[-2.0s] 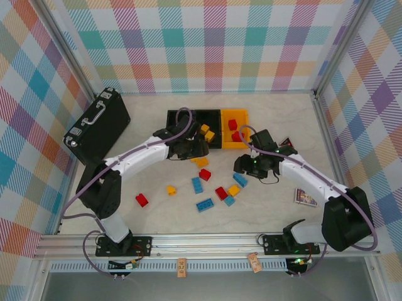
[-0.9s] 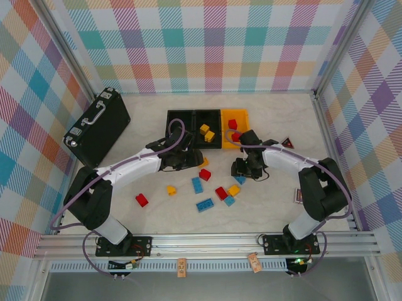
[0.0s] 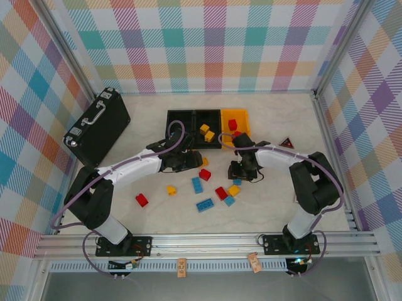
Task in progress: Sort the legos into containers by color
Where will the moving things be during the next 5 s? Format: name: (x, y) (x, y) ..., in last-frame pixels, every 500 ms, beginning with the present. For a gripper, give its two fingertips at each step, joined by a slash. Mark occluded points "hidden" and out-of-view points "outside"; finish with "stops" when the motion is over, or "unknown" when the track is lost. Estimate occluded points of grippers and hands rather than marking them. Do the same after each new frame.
long blue lego brick: (237, 178) (233, 172) (215, 149) (192, 135) (186, 135) (185, 131) (185, 130) (185, 129) (185, 129) hidden hidden
robot's left gripper: (187, 165)/(199, 162) (185, 169)/(197, 166) (171, 176)/(183, 171) (156, 182)/(168, 175) (154, 184)/(166, 177) (154, 184)/(166, 178) (141, 193)/(156, 184) (130, 208)/(146, 197) (136, 202)/(146, 196) (144, 189)/(150, 185) (180, 157)/(186, 155)
robot's right gripper: (231, 178)/(240, 179) (231, 176)/(237, 176) (211, 146)/(217, 146) (187, 133)/(192, 134) (182, 130)/(189, 130) (182, 132)/(192, 132) (196, 139)/(206, 139) (205, 163)/(214, 162) (202, 169)/(211, 168) (207, 168)/(215, 168) (229, 157)/(238, 159)

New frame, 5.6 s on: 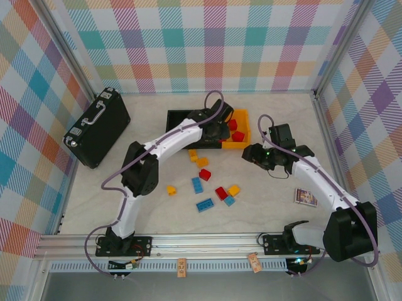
long red lego brick: (222, 137) (226, 136) (230, 136) hidden (230, 136) stops
square yellow lego brick: (234, 190) (234, 190) (234, 190) (234, 190) (234, 190) (234, 190) (235, 190) (230, 178) (219, 143) (213, 123) (213, 122)
robot's left gripper: (218, 135)/(224, 134) (227, 130)/(233, 130) (224, 133)/(235, 132) (214, 141)/(226, 140) (192, 173)/(204, 172) (188, 178)/(200, 176) (188, 179)/(200, 176) (187, 179)/(199, 176) (182, 174)/(193, 170) (180, 172)/(191, 168) (179, 171)/(190, 167)
robot's right gripper: (244, 156)/(252, 160) (246, 158)/(255, 163) (246, 158)/(255, 163) (242, 163)/(251, 167) (231, 185)/(243, 185) (229, 193)/(242, 190) (230, 190)/(241, 187) (228, 181)/(236, 179) (216, 138)/(225, 137) (208, 119)/(216, 119) (210, 121)/(218, 120)

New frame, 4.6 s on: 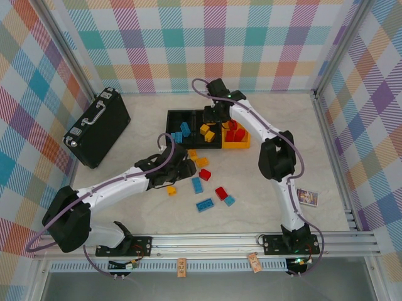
small yellow lego brick: (171, 190) (171, 190) (171, 190) (171, 190) (171, 190) (171, 190) hidden hidden hidden hidden (214, 138)
robot's left gripper: (180, 171)/(191, 167) (179, 171)/(190, 167) (178, 171)/(189, 167) (172, 174)/(184, 170) (162, 185)/(174, 181) (162, 193)/(174, 188) (166, 189)/(172, 187) (181, 163)/(187, 161) (203, 141)/(209, 140) (209, 134)/(215, 133) (208, 134)/(218, 132)
robot's right gripper: (208, 119)/(216, 119) (210, 122)/(219, 120) (207, 119)/(217, 118) (211, 129)/(223, 128) (215, 159)/(227, 159) (214, 172)/(225, 172) (214, 174)/(225, 173) (220, 167)/(231, 168) (230, 161)/(240, 164) stops

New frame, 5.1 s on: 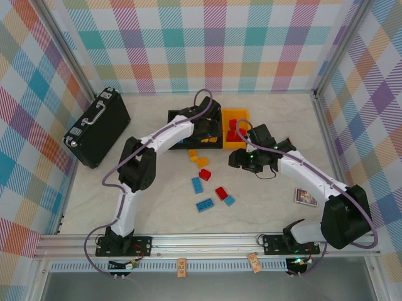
square red lego brick: (205, 174) (205, 174) (205, 174) (205, 174) (207, 175) (211, 173) (219, 163) (237, 139) (234, 119) (230, 121) (229, 126)
robot's left gripper: (206, 135)/(217, 133) (192, 146)/(203, 143) (171, 171)/(182, 168) (160, 183)/(172, 179) (159, 186)/(171, 182) (160, 187)/(171, 183) (165, 183)/(176, 179) (177, 174)/(189, 171) stops
robot's right gripper: (231, 163)/(242, 166) (230, 162)/(241, 165) (214, 166)/(228, 168) (197, 169)/(218, 172) (199, 173)/(216, 176) (206, 173)/(215, 174) (213, 164)/(223, 165) (235, 131)/(244, 134) (229, 115)/(238, 118) (224, 116)/(236, 121) (226, 113)/(237, 118)

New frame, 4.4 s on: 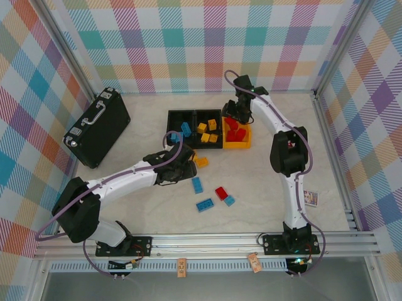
long blue lego brick: (197, 185) (197, 185) (197, 185) (197, 185) (196, 186) (193, 179) (185, 147) (181, 129) (179, 123) (178, 125) (177, 126)
robot's left gripper: (180, 173)/(192, 170) (180, 173)/(192, 171) (180, 173)/(192, 170) (189, 181)/(204, 179) (191, 184)/(200, 184) (189, 176)/(195, 176) (181, 145)/(187, 144) (175, 124)/(181, 123) (175, 117)/(181, 117) (171, 119)/(181, 120) (176, 120)/(187, 121)
robot's right gripper: (225, 117)/(235, 121) (225, 115)/(237, 119) (231, 124)/(243, 129) (236, 154)/(250, 159) (236, 164)/(249, 169) (228, 164)/(240, 168) (218, 160)/(230, 164) (216, 157)/(227, 161) (216, 158)/(227, 161) (216, 156)/(227, 160) (219, 157)/(231, 161)

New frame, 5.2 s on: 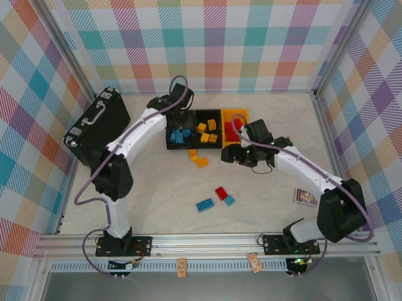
stepped yellow lego brick: (193, 155) hidden hidden hidden hidden hidden hidden hidden hidden (215, 132) (215, 132)
robot's left gripper: (176, 124)/(188, 123) (182, 159)/(195, 158) (186, 158)/(199, 155) (187, 156)/(198, 154) (187, 157)/(193, 156) (183, 155)/(189, 154) (199, 139)/(205, 139) (205, 131)/(211, 130) (210, 127)/(215, 126) (207, 129)/(218, 127) (203, 129)/(214, 126)
robot's right gripper: (223, 158)/(236, 161) (223, 162)/(237, 164) (221, 168)/(235, 170) (221, 167)/(234, 169) (221, 167)/(234, 169) (221, 167)/(234, 169) (225, 159)/(238, 163) (231, 154)/(243, 158) stops

